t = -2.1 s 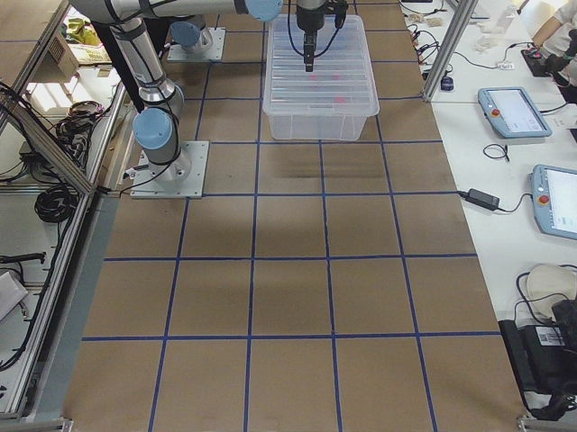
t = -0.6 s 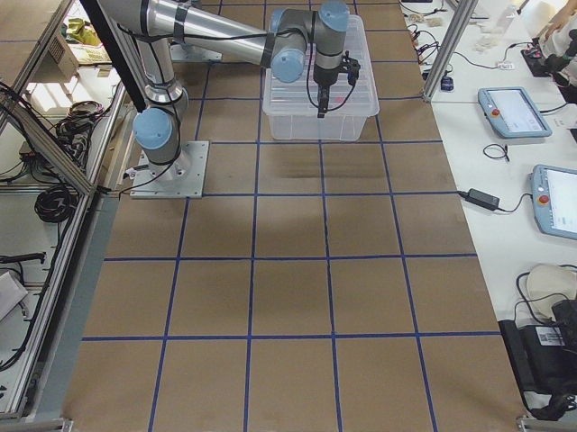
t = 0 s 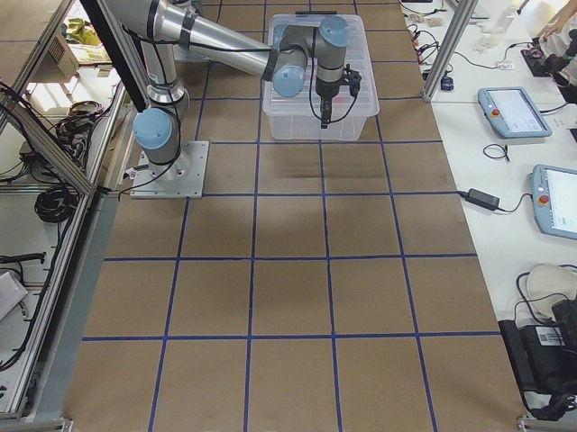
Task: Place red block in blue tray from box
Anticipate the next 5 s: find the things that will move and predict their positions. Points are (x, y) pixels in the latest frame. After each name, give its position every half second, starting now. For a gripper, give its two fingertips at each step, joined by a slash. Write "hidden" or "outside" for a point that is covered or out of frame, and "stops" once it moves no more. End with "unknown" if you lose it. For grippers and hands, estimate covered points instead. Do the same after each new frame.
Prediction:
clear plastic box lid: (320, 63) (321, 67) (321, 71) (321, 81) (320, 91) (320, 98) (320, 101) (319, 104) stops
right gripper: (325, 129)/(325, 125) (325, 137)/(325, 133) (326, 145)/(326, 141) (326, 157)/(326, 154) (326, 170)/(326, 167) (326, 179)/(326, 175) (325, 183)/(325, 179) (324, 187)/(324, 183) (325, 186)/(325, 183) (329, 181)/(329, 177) (327, 146)/(327, 142)
left gripper: outside outside outside outside outside outside outside outside (306, 42)/(306, 38) (308, 48)/(308, 45) (310, 54)/(310, 50)

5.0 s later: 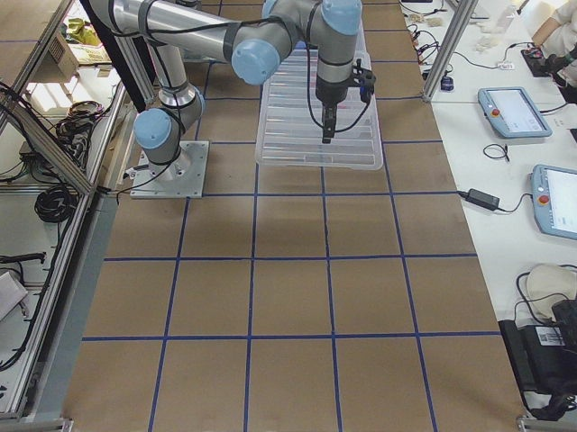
right gripper: (326, 143)/(326, 139) (322, 99)/(322, 95) (319, 69)/(319, 65) (319, 68)/(319, 64) (320, 66)/(320, 63) (320, 64)/(320, 61) (321, 63)/(321, 60) (323, 65)/(323, 61) stops
left gripper: (310, 54)/(310, 50) (311, 54)/(311, 50) (312, 52)/(312, 49) (314, 48)/(314, 45) (316, 43)/(316, 40) (316, 37)/(316, 34) (316, 33)/(316, 31) outside outside outside outside

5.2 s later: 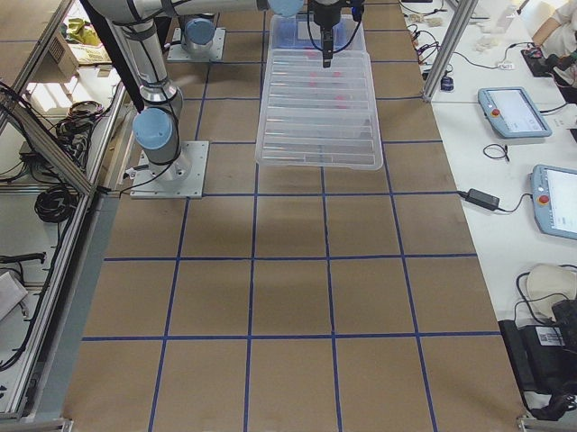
clear plastic box lid: (319, 106) (319, 106) (319, 106) (319, 106) (319, 106) (319, 104) (319, 101) (320, 91) (320, 79) (320, 67) (320, 65)
right gripper: (326, 67)/(326, 64) (330, 102)/(330, 99) (325, 142)/(325, 138) (318, 182)/(318, 178) (315, 204)/(315, 201) (316, 198)/(316, 194) (318, 190)/(318, 186) (320, 176)/(320, 173) (322, 161)/(322, 157) (321, 143)/(321, 139) (324, 135)/(324, 132)

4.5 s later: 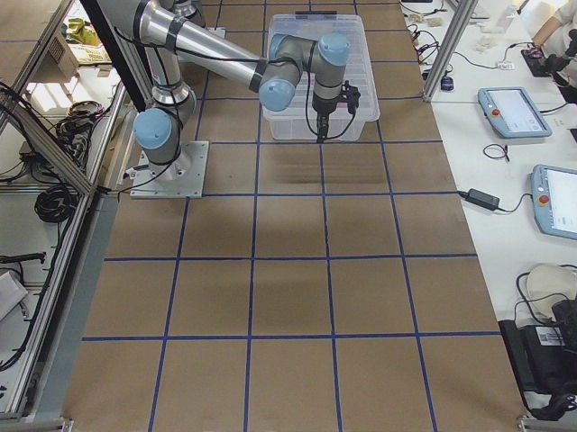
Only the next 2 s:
right gripper: (321, 143)/(321, 139) (323, 136)/(323, 132) (326, 129)/(326, 125) (319, 106)/(319, 102) (313, 88)/(313, 85)

